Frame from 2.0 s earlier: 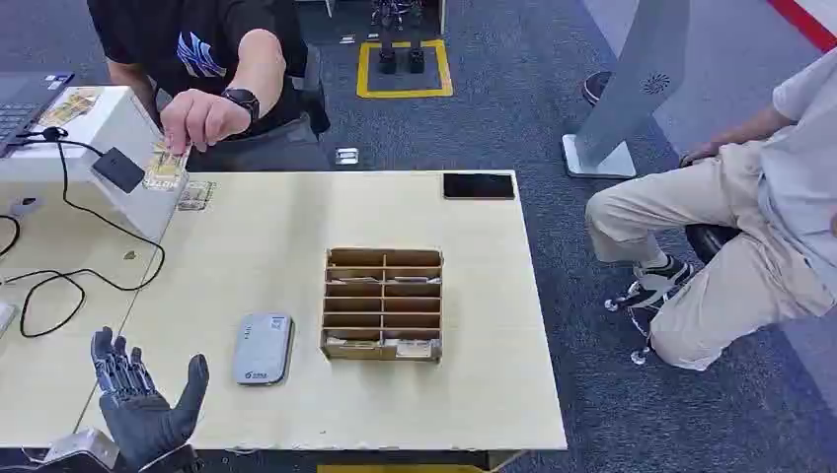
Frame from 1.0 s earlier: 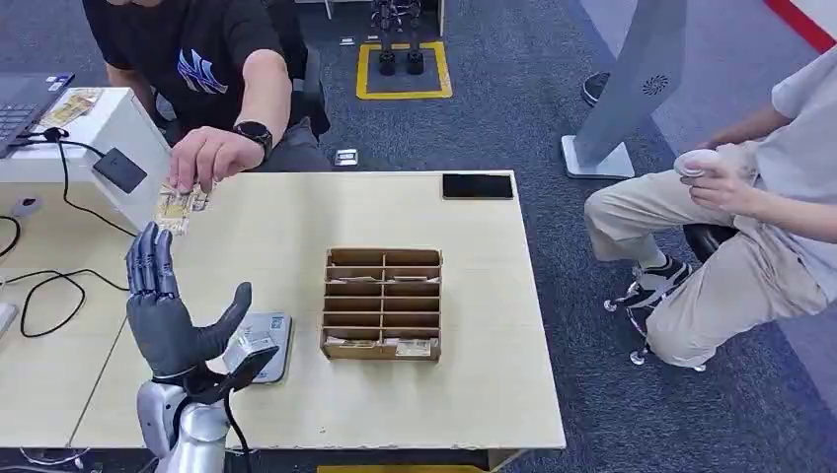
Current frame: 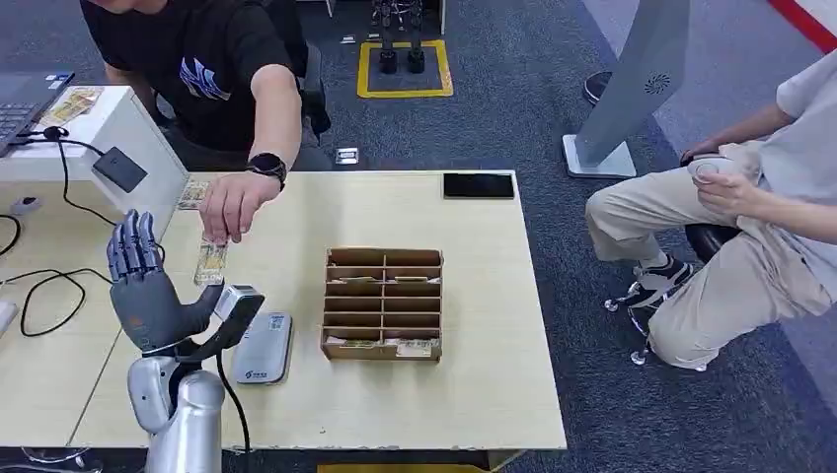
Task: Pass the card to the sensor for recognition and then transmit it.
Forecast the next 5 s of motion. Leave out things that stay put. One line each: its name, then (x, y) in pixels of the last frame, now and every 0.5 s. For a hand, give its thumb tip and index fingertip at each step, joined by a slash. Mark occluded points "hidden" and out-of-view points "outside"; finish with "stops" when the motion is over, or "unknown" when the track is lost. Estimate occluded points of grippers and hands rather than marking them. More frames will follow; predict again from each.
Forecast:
yellow printed card: (212, 257) (183, 253) (180, 253) (181, 300) (182, 347) (186, 355) (204, 349) (218, 349) (235, 347) (267, 322) (279, 309)
grey card reader: (263, 348) (263, 348) (263, 348) (248, 334) (233, 321) (223, 327) (221, 331) (221, 331) (221, 332) (229, 333) (259, 337)
round white and grey device: (713, 171) (723, 175) (710, 231) (707, 259) (703, 286) (698, 286) (697, 280) (698, 271) (724, 223) (760, 159) (734, 135)
robot hand: (216, 285)/(148, 213) (180, 261)/(175, 255) (178, 261)/(171, 255) (181, 307)/(175, 299) (185, 353)/(178, 343) (187, 362)/(180, 351) (204, 357)/(200, 345) (219, 358)/(214, 345) (236, 358)/(233, 345) (264, 334)/(253, 321) (275, 319)/(262, 307)
human hand on the left: (208, 230)/(218, 243) (192, 230)/(197, 242) (225, 243)/(213, 244) (226, 255)/(215, 265) (227, 268)/(217, 286) (216, 278)/(209, 299) (212, 281)/(205, 303) (212, 281)/(205, 303) (213, 281)/(206, 303) (219, 281)/(214, 304) (255, 269)/(267, 286)
human hand on the right: (697, 176)/(693, 183) (708, 180)/(702, 184) (698, 235)/(694, 240) (702, 261)/(696, 268) (706, 287)/(697, 296) (698, 287)/(690, 295) (699, 280)/(688, 288) (703, 261)/(689, 275) (732, 212)/(708, 227) (772, 150)/(740, 156) (743, 127)/(713, 133)

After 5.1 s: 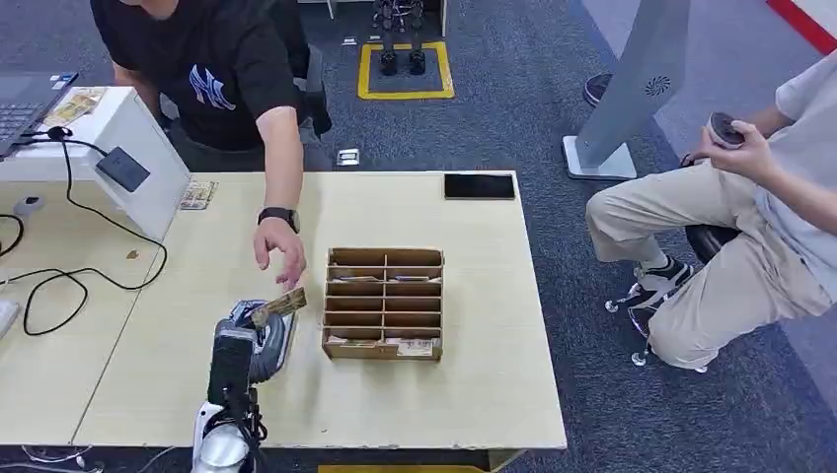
yellow printed card: (280, 307) (265, 256) (253, 201) (207, 158) hidden (191, 194) (176, 194) stops
yellow printed card: (196, 195) (196, 195) (196, 195) (196, 195) (196, 195) (194, 196) (187, 200) (187, 201) (189, 207) (195, 235) (197, 243)
round white and grey device: (726, 132) (686, 131) (693, 131) (749, 138) hidden hidden (821, 111) (781, 129) (749, 144) (744, 145) (733, 153)
robot hand: (276, 316)/(263, 304) (270, 264)/(253, 254) (264, 220)/(247, 216) (264, 213)/(239, 222) (246, 237)/(203, 236) (284, 290)/(231, 239) (379, 369)/(349, 277) (380, 350)/(374, 271) (384, 342)/(398, 274) (397, 370)/(415, 302) (394, 371)/(406, 299)
human hand on the left: (263, 267)/(280, 281) (273, 243)/(279, 254) (250, 186)/(256, 197) (198, 144)/(200, 163) (173, 151)/(165, 193) (170, 173)/(165, 201) (177, 178)/(171, 200) (178, 174)/(176, 199) (182, 170)/(182, 197) (194, 175)/(192, 203) (204, 208)/(200, 242)
human hand on the right: (734, 124)/(705, 131) (691, 120)/(663, 135) (702, 117)/(663, 141) (776, 127)/(742, 145) (832, 128)/(822, 151) (830, 123)/(827, 140) (810, 106)/(804, 118) (766, 126)/(768, 139) (731, 143)/(740, 156) (727, 145)/(735, 159) (717, 152)/(724, 167)

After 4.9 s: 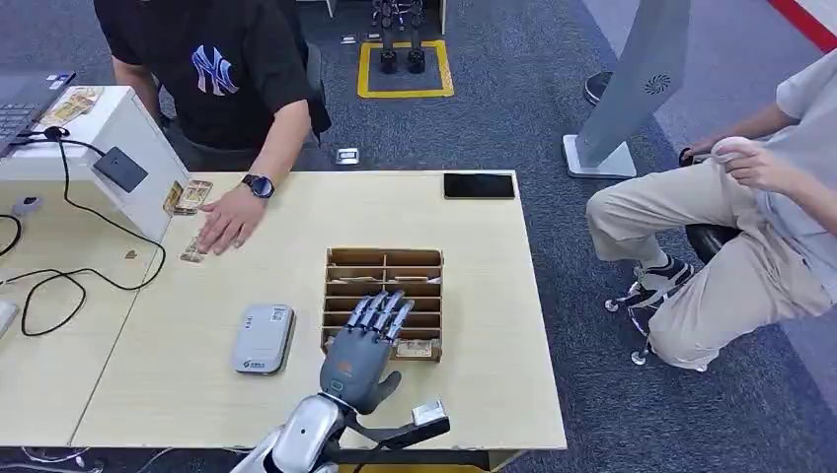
yellow printed card: (351, 342) (350, 335) (349, 328) (349, 325) hidden hidden hidden (364, 348) (373, 346) (365, 344) (357, 337)
yellow printed card: (197, 247) (194, 229) (190, 211) (188, 204) stops
round white and grey device: (734, 152) (728, 159) (722, 167) (719, 171) (717, 175) (717, 176) (717, 174) (733, 151) (739, 144) (736, 145) (727, 145)
robot hand: (398, 375)/(411, 303) (380, 355)/(390, 285) (363, 335)/(369, 266) (359, 327)/(367, 271) (363, 327)/(372, 291) (368, 335)/(377, 320) (371, 341)/(380, 329) (372, 345)/(382, 336) (373, 344)/(379, 329) (362, 333)/(368, 323) (348, 325)/(354, 316)
human hand on the left: (201, 208)/(196, 244) (215, 208)/(215, 235) (229, 208)/(234, 226) (282, 242)/(291, 250) (281, 277)/(287, 282) (287, 285)/(293, 283) (309, 275)/(321, 272) (318, 273)/(331, 270) (318, 280)/(330, 273) (324, 263)/(313, 269) (381, 247)/(337, 256)
human hand on the right: (718, 152)/(725, 166) (714, 156)/(720, 171) (709, 160)/(716, 176) (707, 164)/(713, 179) (707, 170)/(712, 183) (705, 172)/(710, 184) (707, 169)/(711, 182) (720, 150)/(722, 164) (725, 145)/(725, 158) (722, 144)/(723, 157) (744, 135)/(709, 149)

